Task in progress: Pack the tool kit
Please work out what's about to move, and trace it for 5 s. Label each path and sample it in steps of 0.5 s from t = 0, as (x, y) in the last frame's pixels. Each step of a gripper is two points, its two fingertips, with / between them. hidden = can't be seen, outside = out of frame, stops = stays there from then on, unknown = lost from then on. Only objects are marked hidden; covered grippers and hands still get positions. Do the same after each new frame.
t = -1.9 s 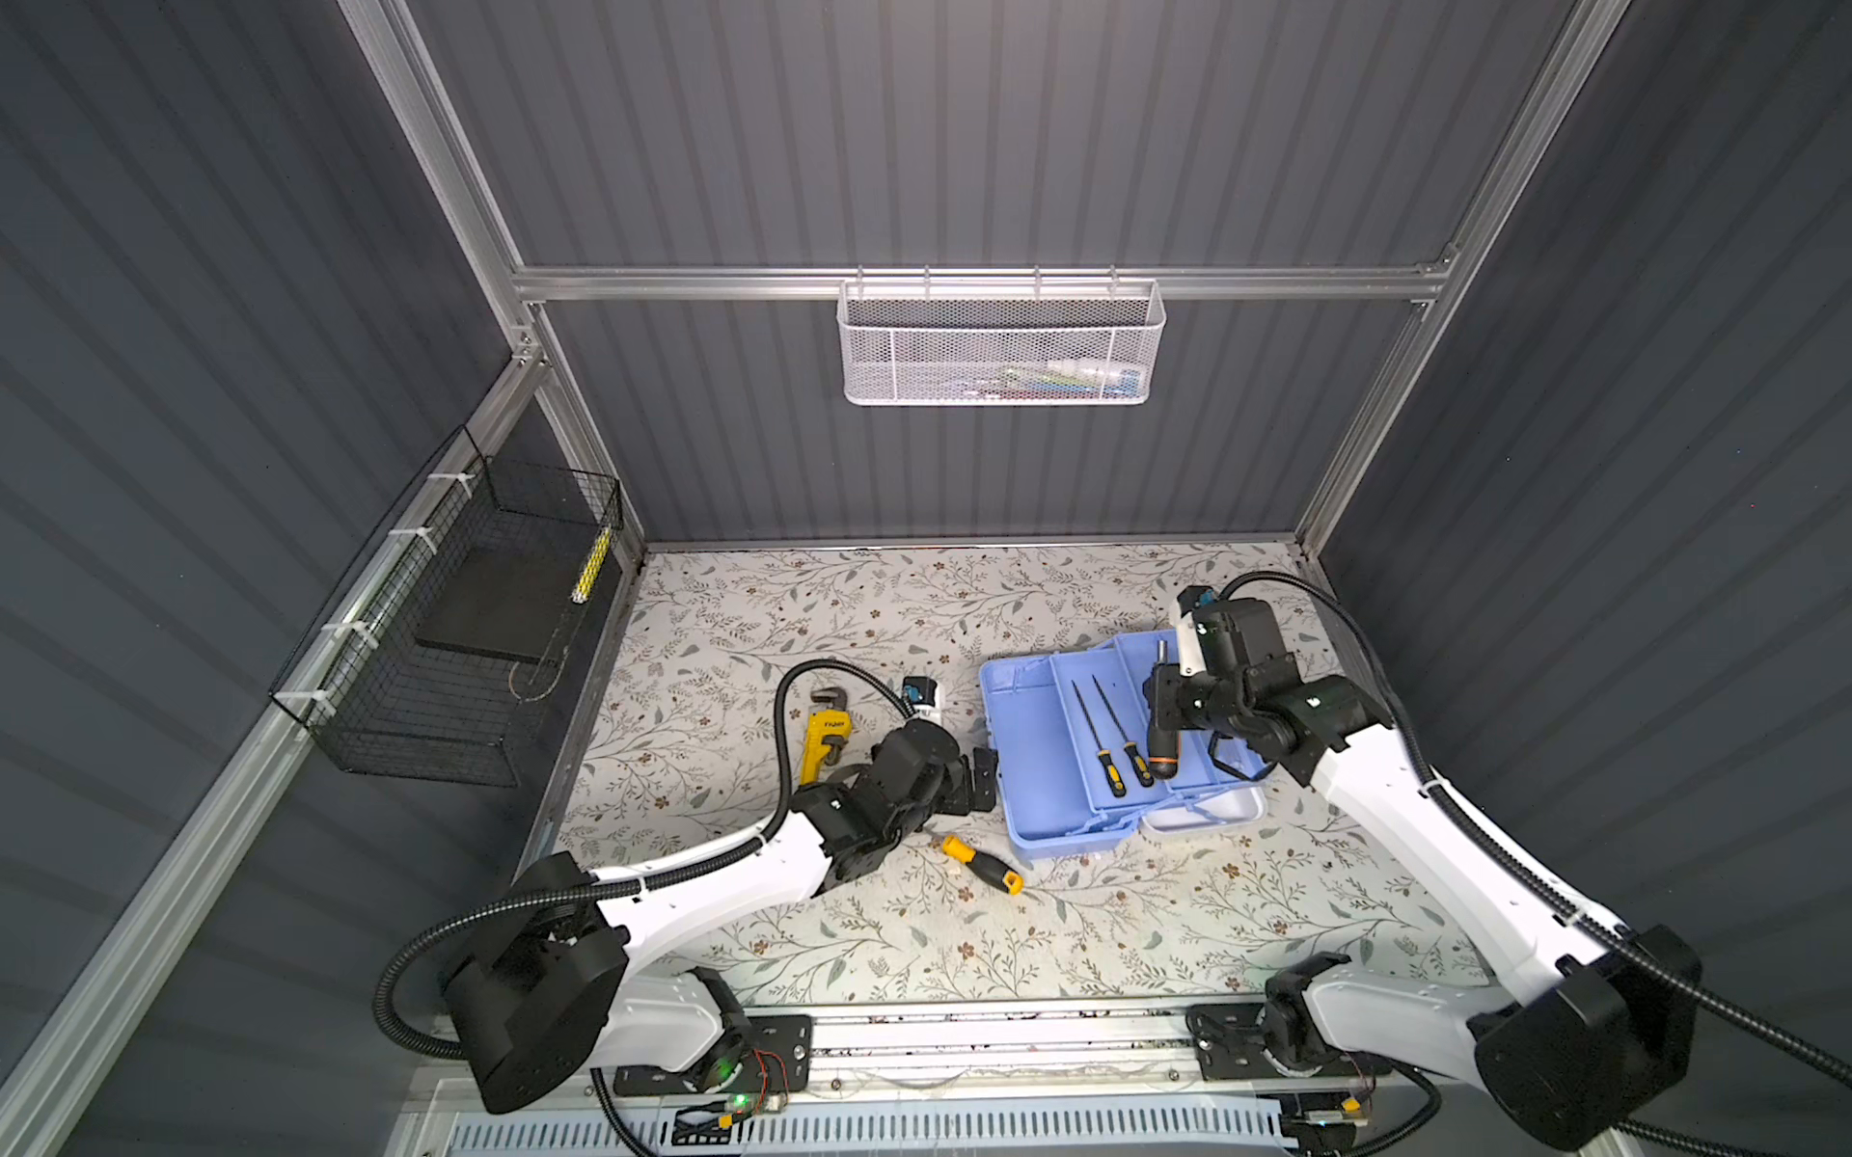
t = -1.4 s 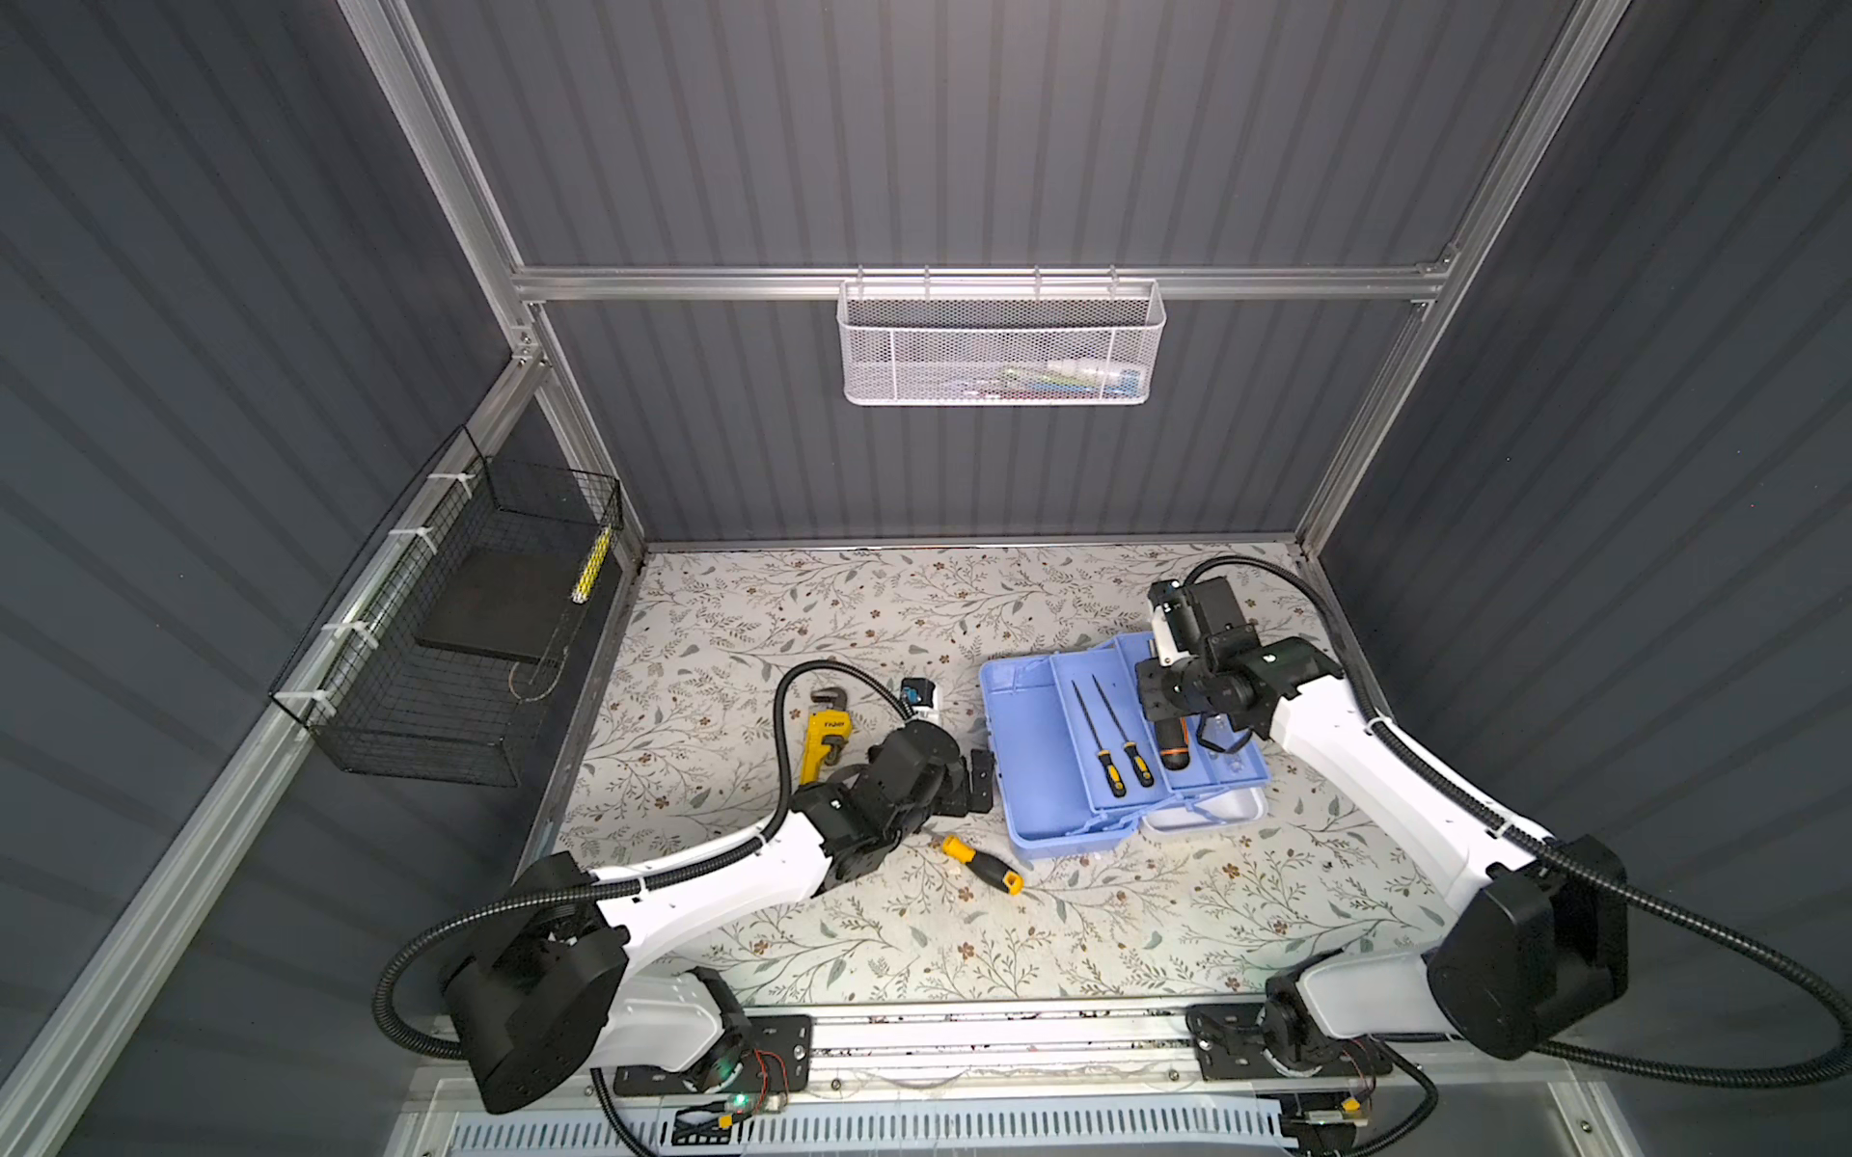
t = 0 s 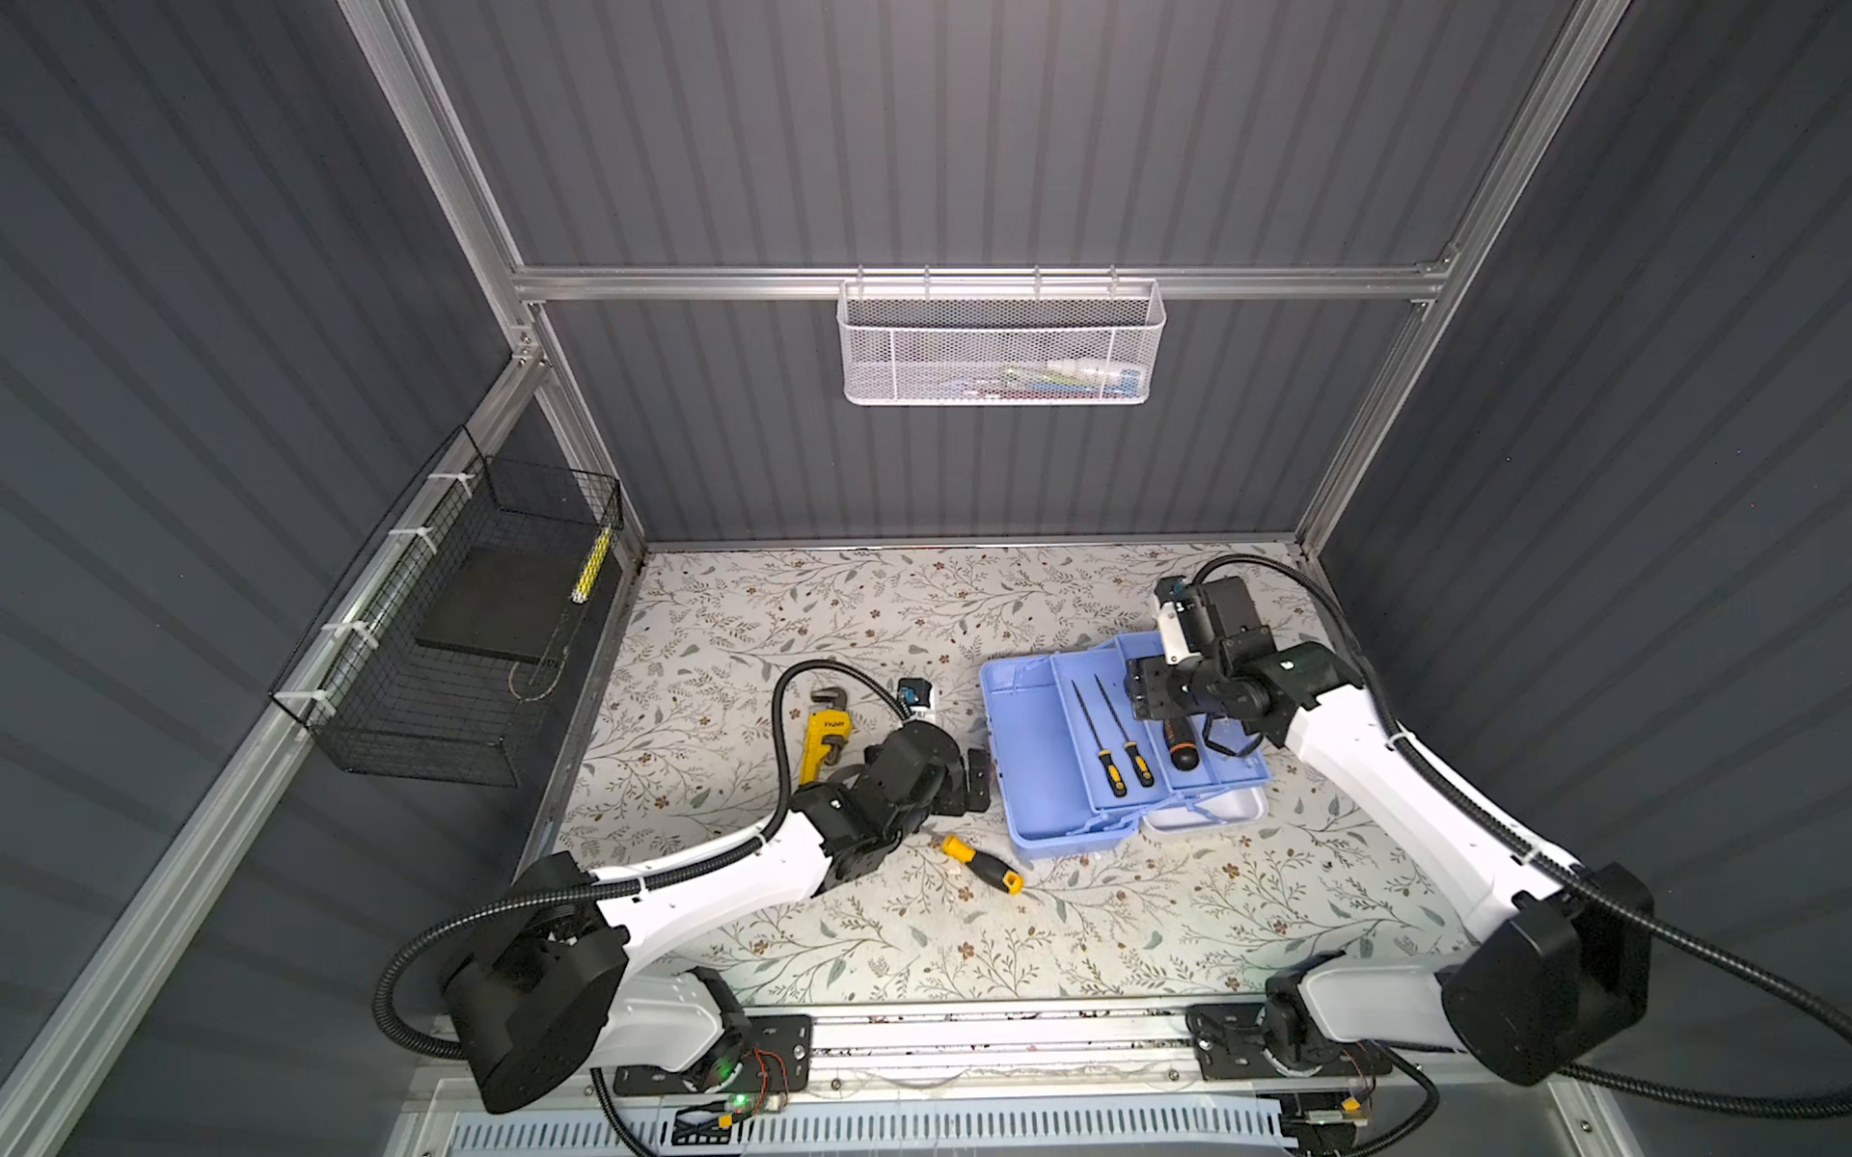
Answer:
orange and black screwdriver: (969, 856) (969, 856) (969, 856) (969, 856) (967, 856) (952, 850) (930, 809) stops
robot's left gripper: (915, 754)/(987, 759) (863, 749)/(935, 741) (810, 755)/(883, 738) (764, 777)/(835, 750) (760, 780)/(832, 753) (759, 784)/(831, 756) (772, 794)/(842, 768) (808, 811)/(878, 795) (844, 817)/(909, 807) (892, 798)/(952, 795) (904, 803)/(954, 804)
robot's right gripper: (1126, 682)/(1181, 673) (1060, 734)/(1109, 710) (960, 833)/(994, 790) (928, 855)/(953, 823) (942, 871)/(963, 846) (933, 846)/(945, 837) (913, 790)/(927, 787) (896, 774)/(939, 770) (922, 733)/(972, 727) (970, 707)/(1032, 702) (999, 710)/(1063, 706)

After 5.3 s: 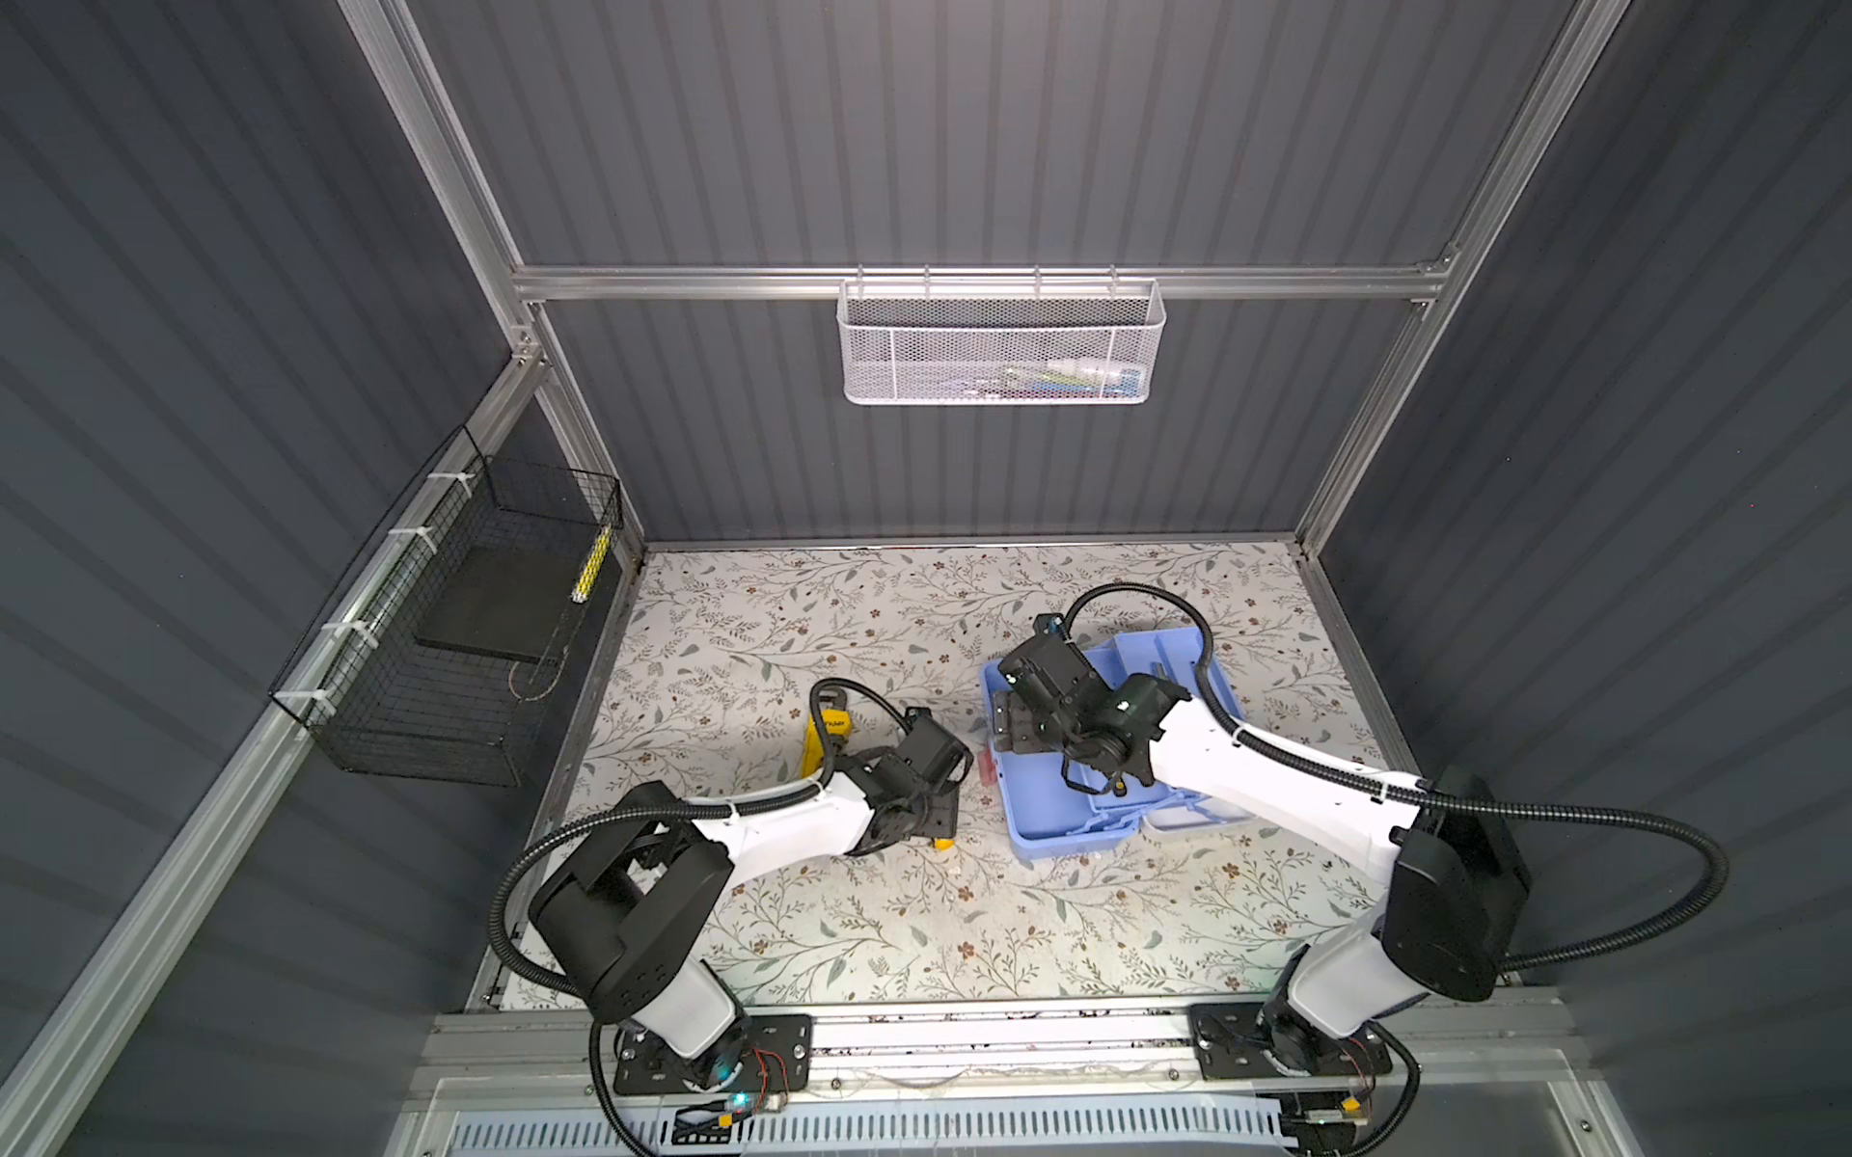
robot's left gripper: (904, 805)/(950, 810) (912, 809)/(942, 816) (908, 800)/(924, 807) (853, 793)/(906, 799) (788, 796)/(857, 776) (769, 798)/(836, 770) (771, 799)/(836, 771) (767, 803)/(832, 774) stops
robot's right gripper: (1000, 709)/(1063, 705) (1007, 709)/(1072, 706) (1010, 711)/(1075, 708) (980, 751)/(1030, 713) (928, 791)/(939, 734) (929, 837)/(920, 784) (919, 834)/(908, 795) (899, 807)/(893, 786) (887, 805)/(884, 788) (888, 809)/(885, 792) (886, 754)/(887, 737)

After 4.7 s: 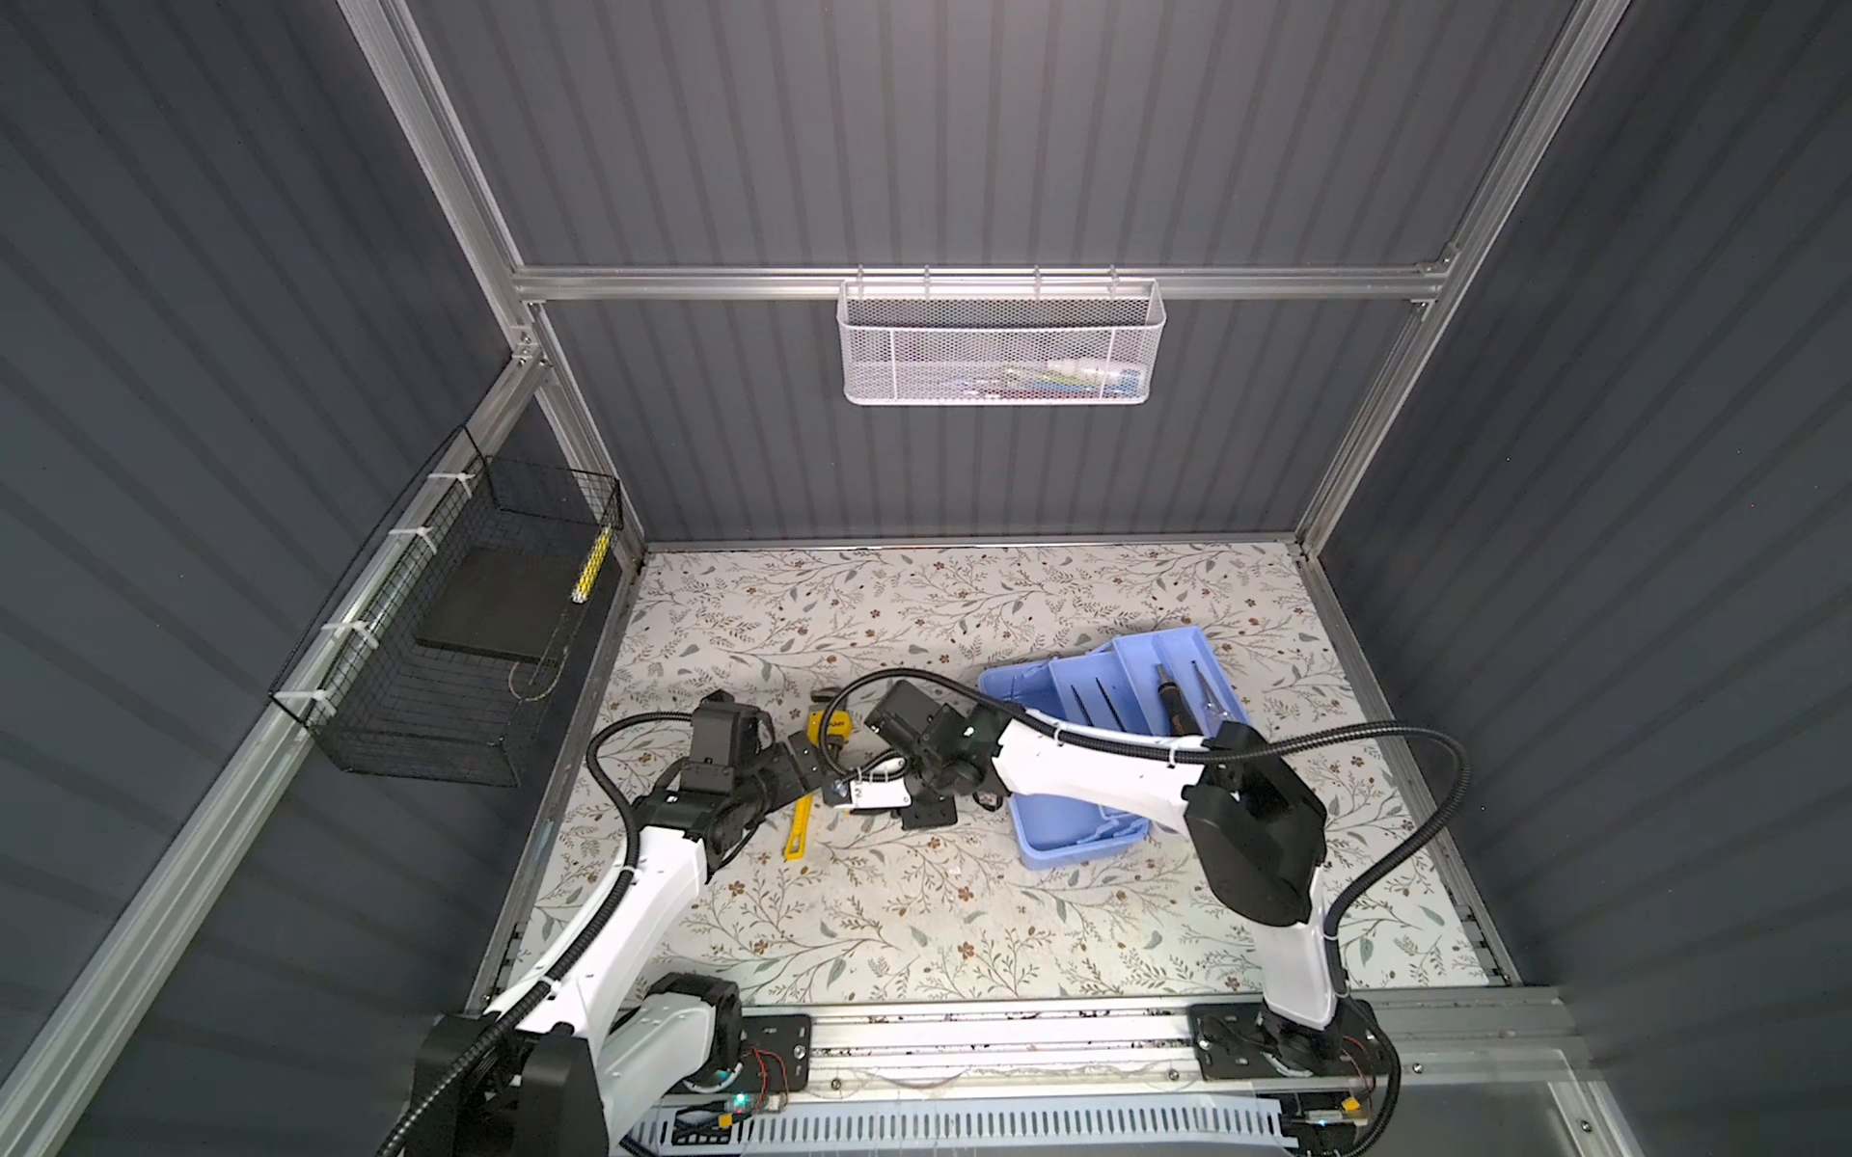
orange and black screwdriver: hidden hidden hidden (1120, 628) (1129, 642) (1137, 661) (1146, 686) stops
robot's left gripper: (757, 790)/(821, 757) (755, 801)/(820, 768) (765, 798)/(829, 766) (771, 796)/(834, 765) (773, 797)/(835, 766) (773, 802)/(835, 770) (773, 802)/(835, 770) (772, 802)/(835, 771) (771, 808)/(834, 776) (771, 825)/(830, 795) (775, 799)/(829, 775)
robot's right gripper: (893, 802)/(891, 785) (899, 747)/(901, 729) (966, 684)/(973, 668) (1107, 632)/(1121, 623) (1119, 652)/(1133, 646) (1129, 671)/(1144, 665) (1137, 680)/(1151, 676) (1131, 683)/(1162, 675) (1122, 677)/(1175, 665) (1120, 663)/(1190, 648) (1123, 662)/(1193, 649)

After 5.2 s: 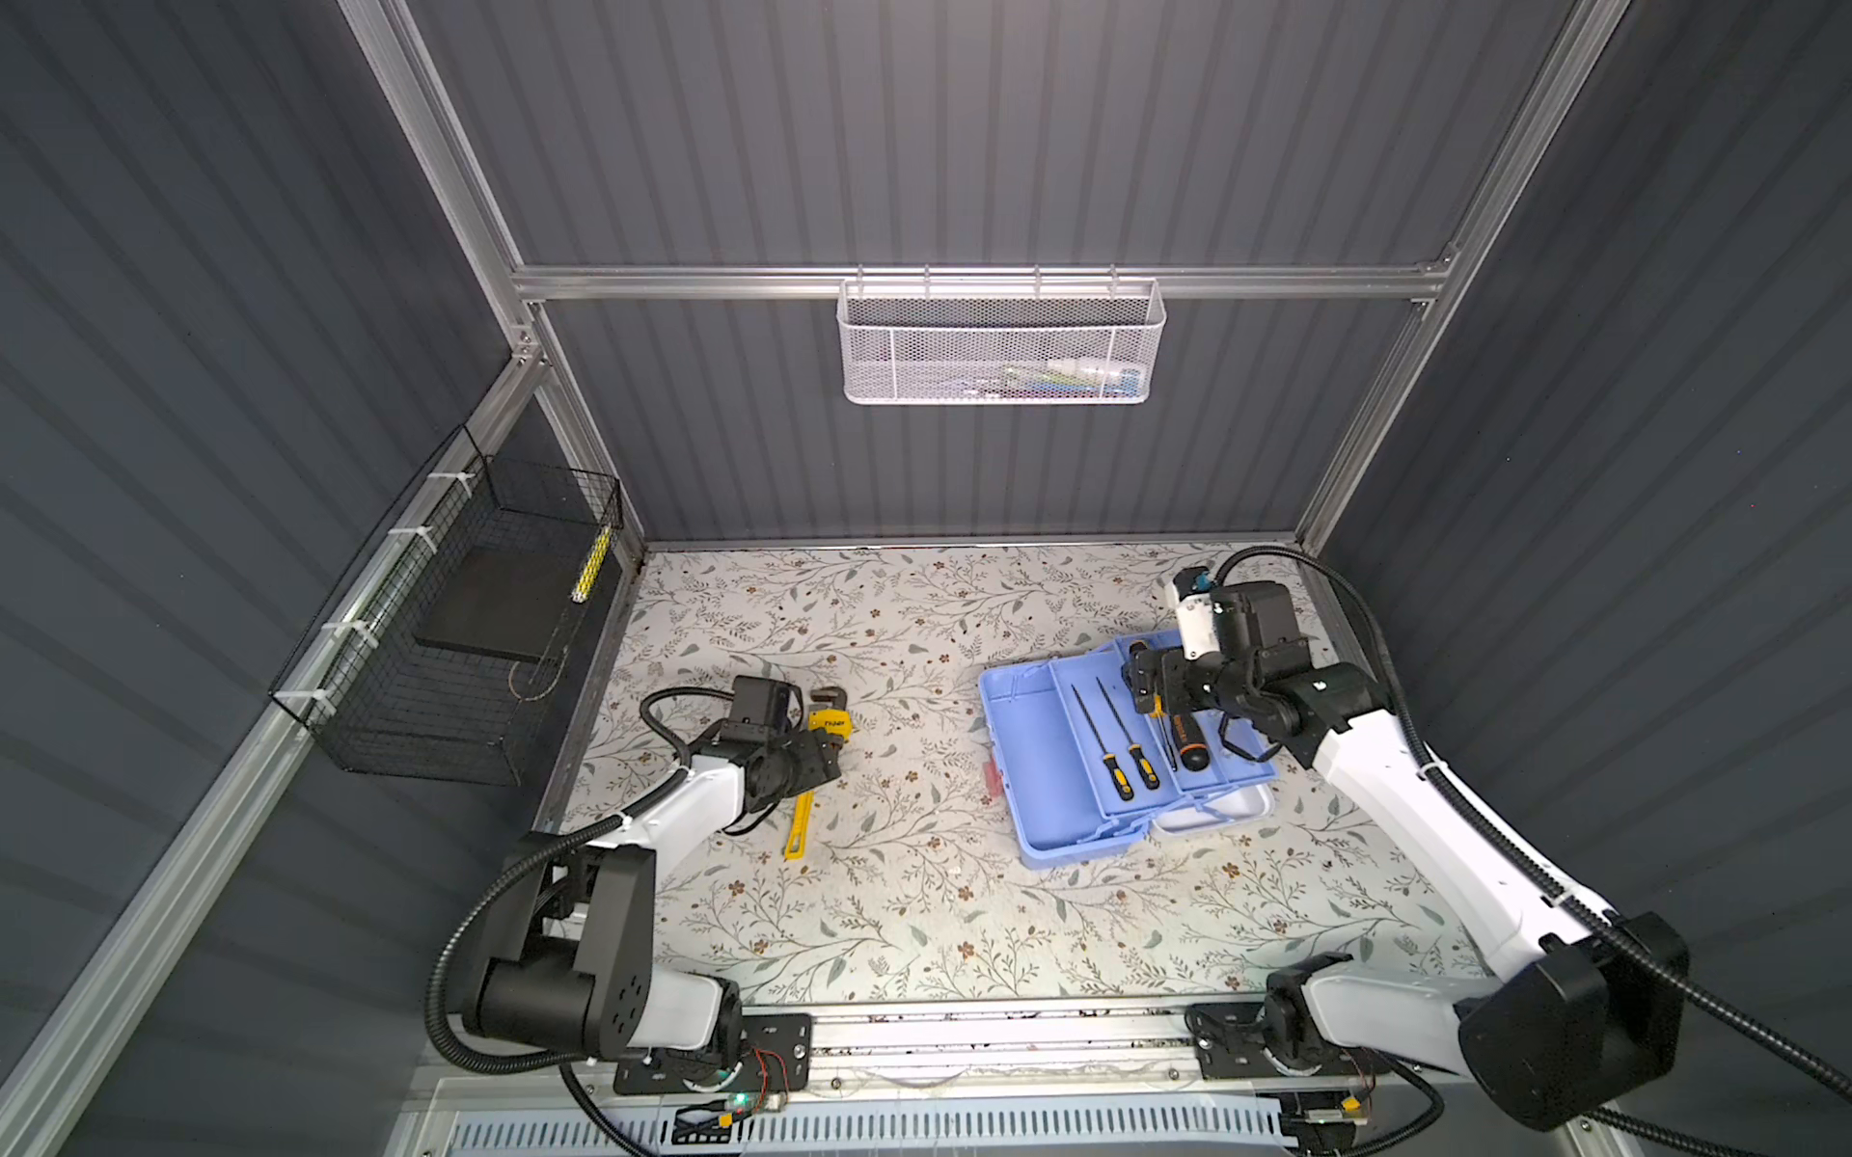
blue plastic toolbox: (1123, 746) (1123, 746) (1123, 746) (1123, 746) (1123, 746) (1123, 746) (1123, 746) (1105, 745) (1076, 744) (1061, 743) (1056, 745)
large black-handled screwdriver: (1181, 723) (1181, 723) (1181, 723) (1181, 723) (1181, 723) (1181, 723) (1181, 723) (1162, 724) (1132, 725) (1116, 726) (1109, 728)
orange and black screwdriver: (1152, 694) (1152, 694) (1152, 694) (1152, 694) (1152, 694) (1152, 694) (1152, 694) (1136, 695) (1110, 697) (1096, 697) (1089, 699)
yellow pipe wrench: (813, 769) (813, 769) (815, 771) (818, 772) (825, 778) (836, 786) (847, 795) (851, 801) (851, 805) (852, 800) (857, 788)
robot's left gripper: (780, 782)/(833, 760) (789, 765)/(846, 746) (803, 739)/(860, 729) (809, 741)/(858, 738) (818, 740)/(855, 738) (832, 753)/(868, 749) (842, 762)/(878, 757) (841, 770)/(877, 764) (836, 773)/(873, 767) (843, 755)/(880, 749) (845, 748)/(882, 742)
robot's right gripper: (1125, 669)/(1194, 656) (1135, 708)/(1204, 701) (1160, 705)/(1232, 703) (1178, 712)/(1251, 712) (1191, 708)/(1264, 713) (1209, 703)/(1276, 719) (1191, 705)/(1251, 721) (1170, 711)/(1225, 725) (1135, 721)/(1187, 733) (1120, 725)/(1172, 735) (1119, 724)/(1170, 734)

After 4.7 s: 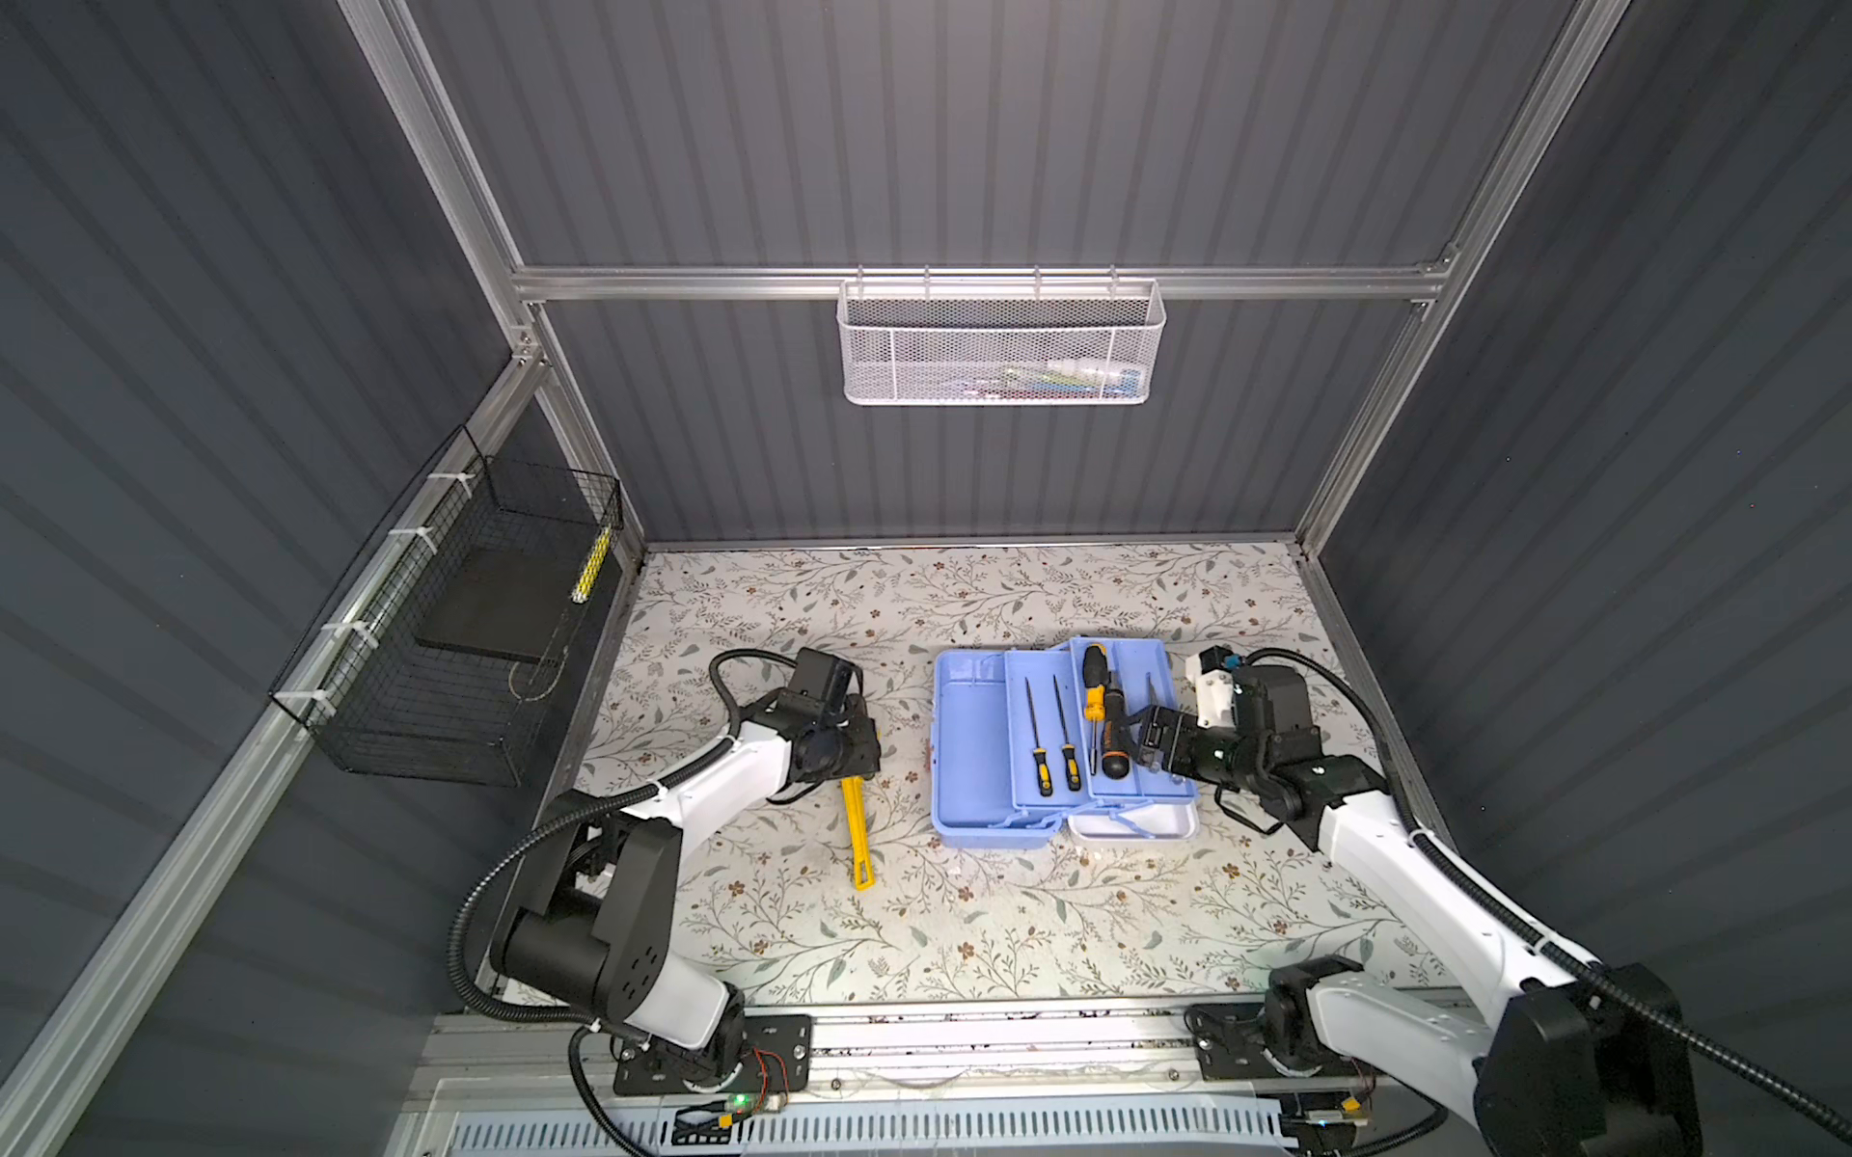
blue plastic toolbox: (1059, 743) (1053, 746) (1037, 749) (1029, 749) stops
large black-handled screwdriver: (1114, 726) (1105, 729) (1092, 729) (1081, 732) stops
orange and black screwdriver: (1094, 697) (1085, 700) (1072, 700) (1060, 703) stops
yellow pipe wrench: (854, 795) (860, 784) (866, 760) (874, 753) (890, 741) (900, 746) (911, 752) (918, 756) stops
robot's left gripper: (842, 758)/(879, 751) (848, 743)/(885, 738) (855, 716)/(892, 712) (862, 710)/(900, 705) (886, 696)/(923, 691) (901, 709)/(938, 705) (913, 716)/(950, 714) (911, 718)/(948, 718) stops
robot's right gripper: (1119, 725)/(1171, 735) (1112, 727)/(1163, 736) (1098, 730)/(1148, 735) (1088, 729)/(1137, 733) (1081, 731)/(1130, 734) (1079, 735)/(1129, 738) (1081, 737)/(1133, 739) (1085, 735)/(1139, 739) stops

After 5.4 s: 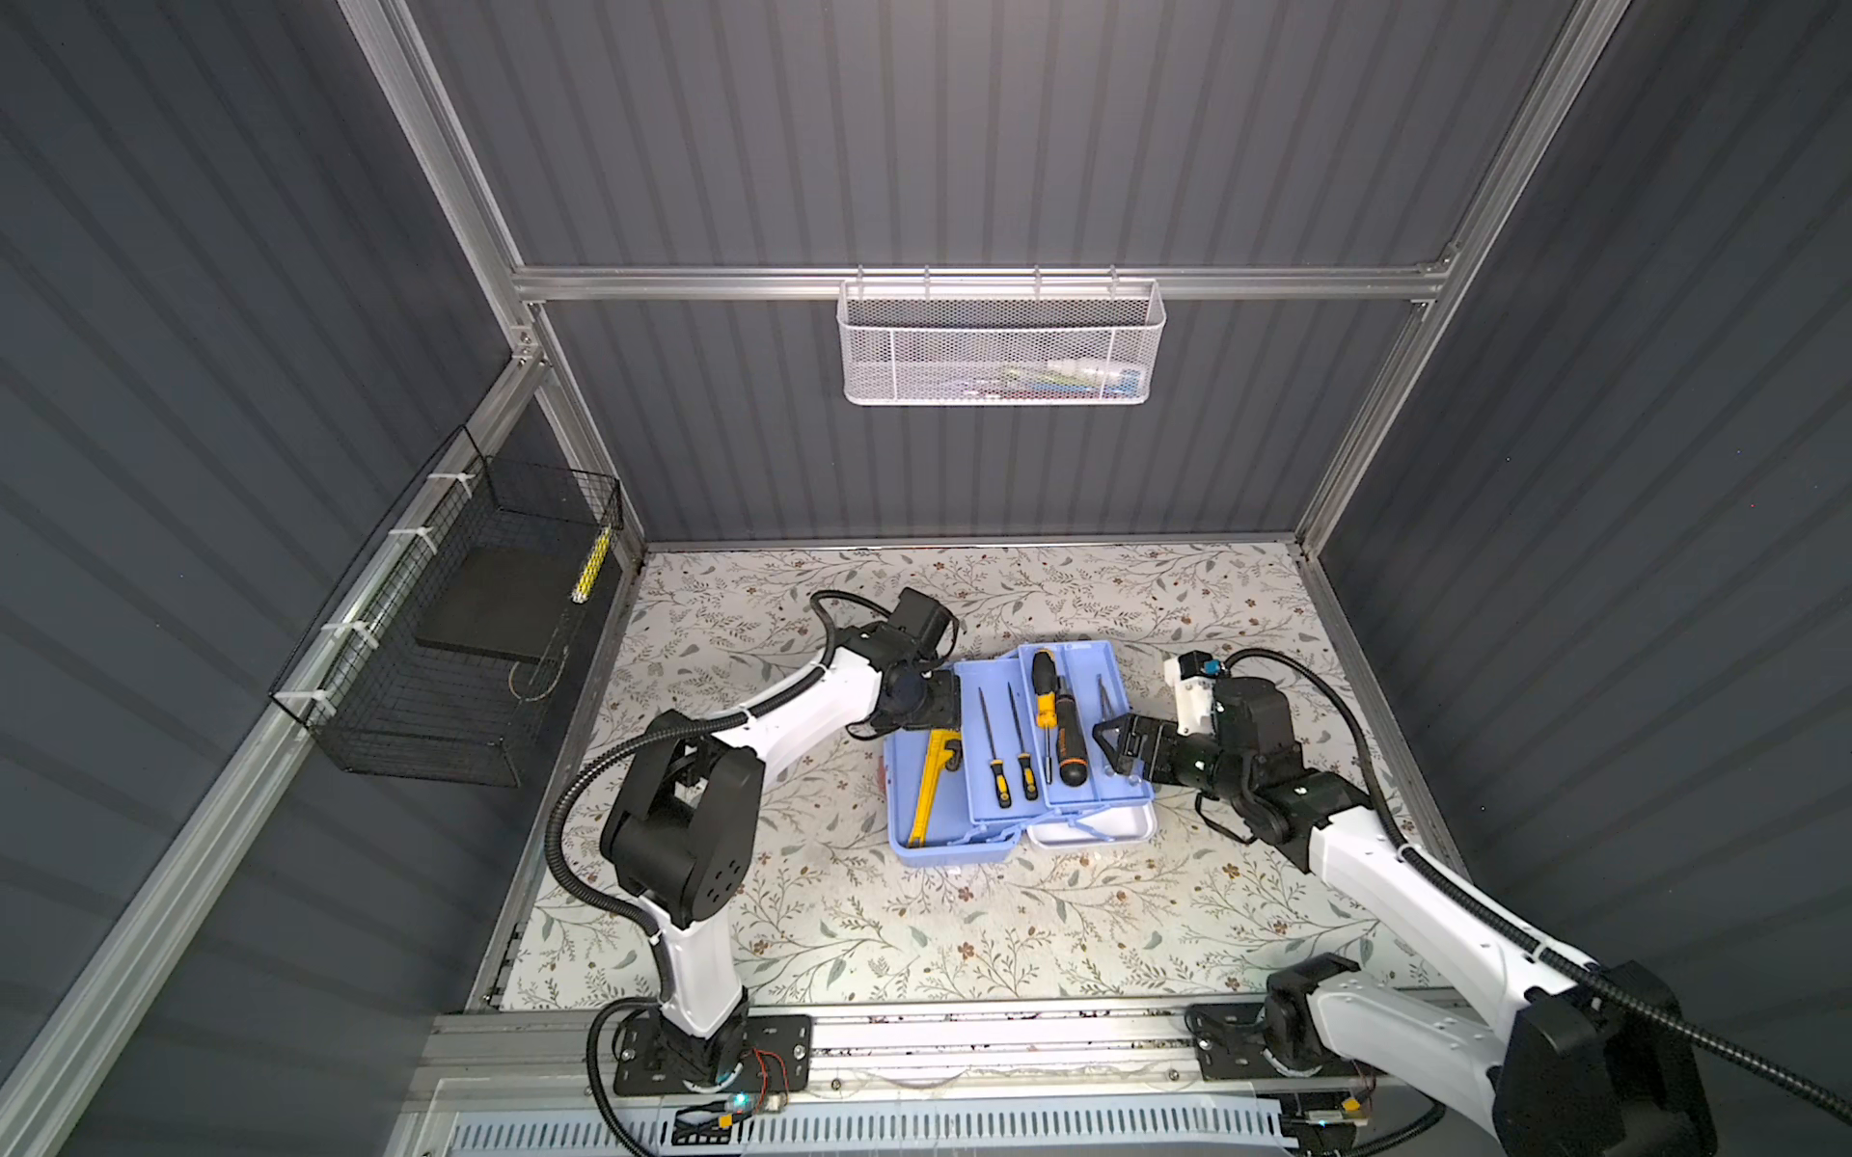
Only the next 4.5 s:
large black-handled screwdriver: (1071, 735) (1071, 735) (1071, 735) (1071, 735) (1071, 735) (1070, 735) (1066, 732) (1052, 724) (1044, 723) (1031, 721)
orange and black screwdriver: (1047, 706) (1047, 706) (1047, 706) (1047, 706) (1047, 706) (1047, 706) (1043, 703) (1031, 695) (1024, 692) (1011, 691)
robot's left gripper: (911, 718)/(957, 715) (897, 696)/(957, 692) (872, 742)/(942, 743) (876, 761)/(944, 765) (884, 775)/(949, 776) stops
robot's right gripper: (1097, 727)/(1151, 732) (1099, 728)/(1150, 732) (1100, 733)/(1144, 736) (1097, 739)/(1137, 744) (1096, 738)/(1134, 744) (1093, 737)/(1130, 743) (1088, 735)/(1126, 742) (1071, 729)/(1111, 733) (1063, 727)/(1106, 730) (1047, 714)/(1090, 715)

